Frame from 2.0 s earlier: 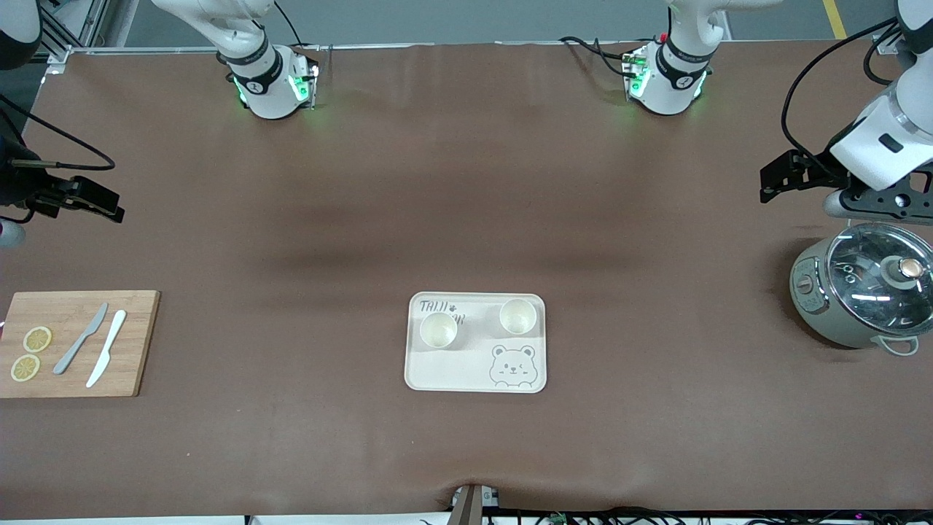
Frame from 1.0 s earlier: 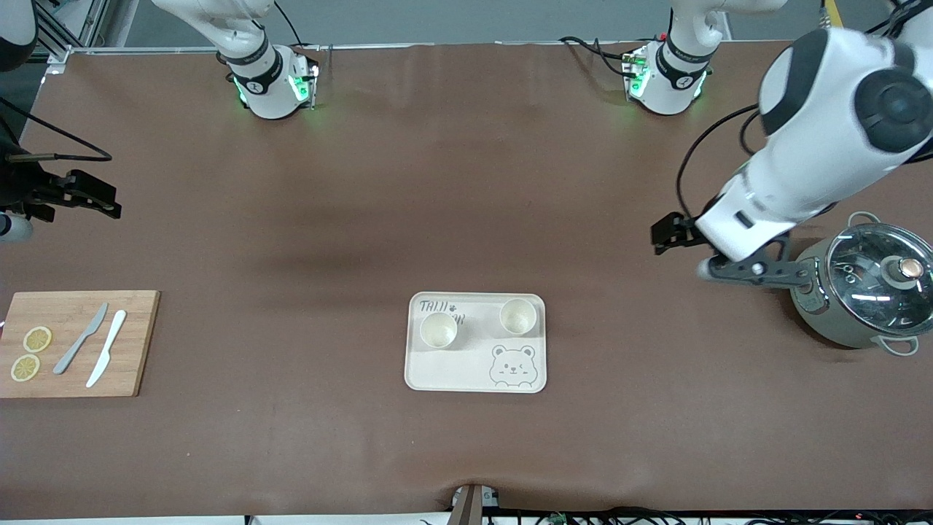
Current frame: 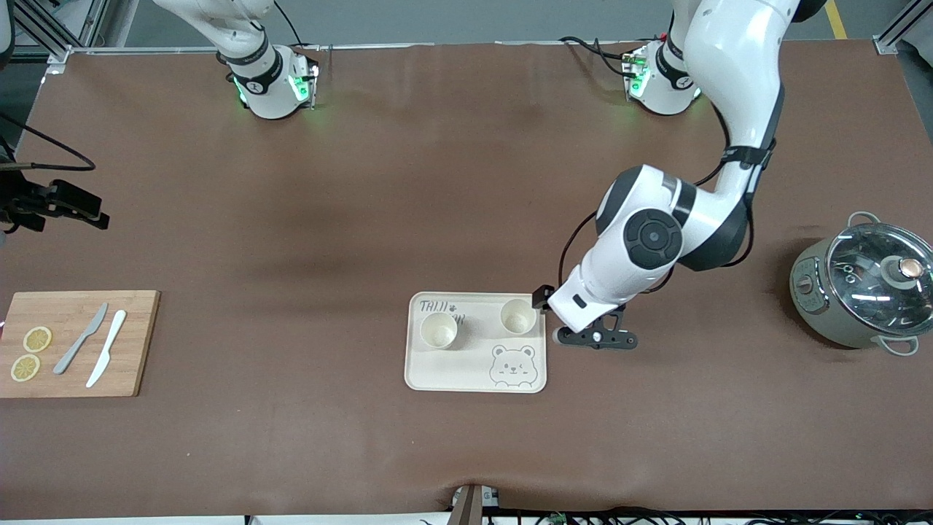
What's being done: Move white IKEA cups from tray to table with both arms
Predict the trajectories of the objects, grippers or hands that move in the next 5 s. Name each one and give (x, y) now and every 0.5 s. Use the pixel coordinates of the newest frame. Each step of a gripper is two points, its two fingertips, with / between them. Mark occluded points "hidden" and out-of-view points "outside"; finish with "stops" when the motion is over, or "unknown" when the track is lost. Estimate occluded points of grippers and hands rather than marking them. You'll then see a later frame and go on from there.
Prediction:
white cup: (518, 316) (518, 316) (518, 316) (518, 316) (518, 316) (518, 316) (519, 318) (526, 322) (553, 312) (597, 282) (635, 254)
robot's left gripper: (543, 309)/(588, 313) (515, 318)/(558, 321) (513, 322)/(555, 326) (518, 326)/(559, 330) (520, 323)/(560, 327) (519, 322)/(559, 326) (523, 323)/(544, 324) (536, 327)/(537, 326) (571, 318)/(573, 318) (621, 282)/(623, 281) (649, 258)/(651, 258)
robot's right gripper: (47, 226)/(106, 224) (85, 242)/(141, 236) (215, 261)/(266, 263) (319, 300)/(363, 304) (349, 309)/(391, 312) (368, 309)/(409, 313) (381, 318)/(419, 322) (393, 317)/(432, 321) (399, 318)/(437, 323) (402, 318)/(439, 322) (407, 318)/(440, 321)

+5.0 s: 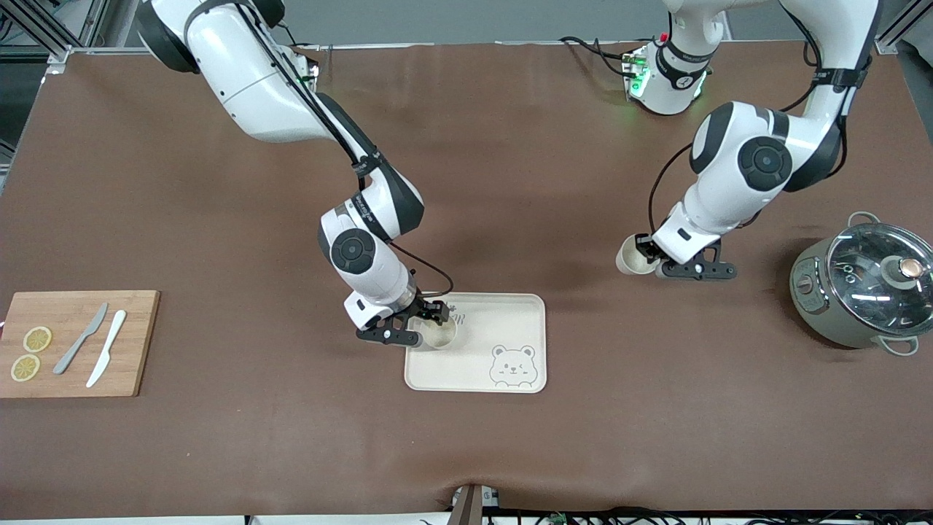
white cup: (439, 331) (440, 328) (442, 324) (427, 321) (369, 310) (311, 299) (274, 299) (249, 305) (225, 311) stops
white cup: (636, 255) (633, 244) (639, 242) (644, 240) stops
robot's left gripper: (650, 260)/(651, 260) (643, 250)/(645, 250) (654, 248)/(655, 248) (658, 245)/(659, 245) (658, 243)/(660, 243) (657, 242)/(658, 242) (650, 241)/(665, 243) (644, 237)/(682, 241) (669, 222)/(711, 225) (692, 230)/(742, 232) (708, 243)/(760, 245)
robot's right gripper: (405, 317)/(440, 321) (417, 320)/(436, 322) (424, 321)/(430, 322) (426, 323)/(427, 323) (412, 323)/(413, 323) (311, 304)/(313, 304) (209, 299)/(210, 299) (200, 314)/(201, 313) (206, 319)/(207, 318) (210, 322)/(211, 322) (212, 324)/(213, 323)

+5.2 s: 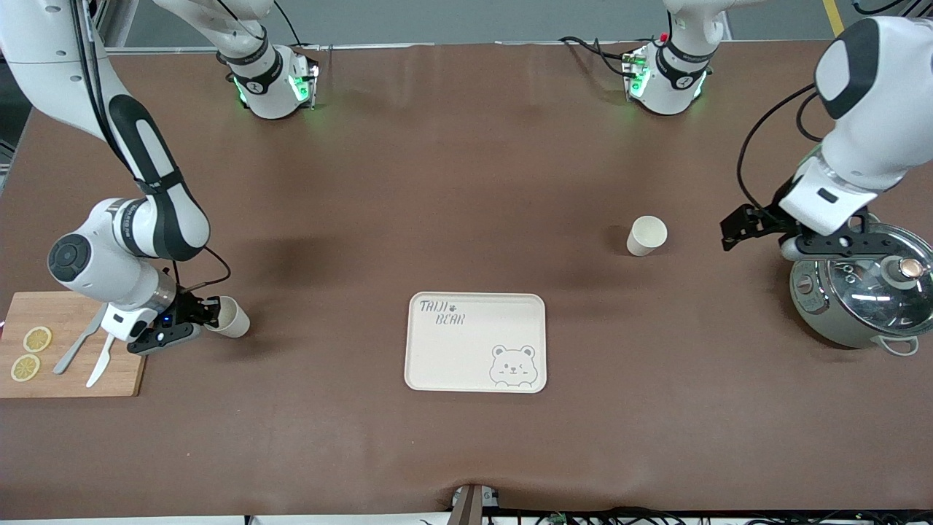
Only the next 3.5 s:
robot's left gripper: (726, 247)/(778, 246) (745, 234)/(801, 234) (744, 238)/(801, 240) (741, 221)/(799, 230) (744, 207)/(802, 218) (727, 201)/(786, 206) (736, 202)/(796, 207) (736, 206)/(796, 211)
robot's right gripper: (213, 325)/(214, 324) (213, 325)/(215, 324) (212, 325)/(217, 324) (192, 329)/(225, 318) (161, 329)/(202, 316) (98, 276)/(147, 270) (48, 209)/(105, 204) (33, 194)/(90, 190)

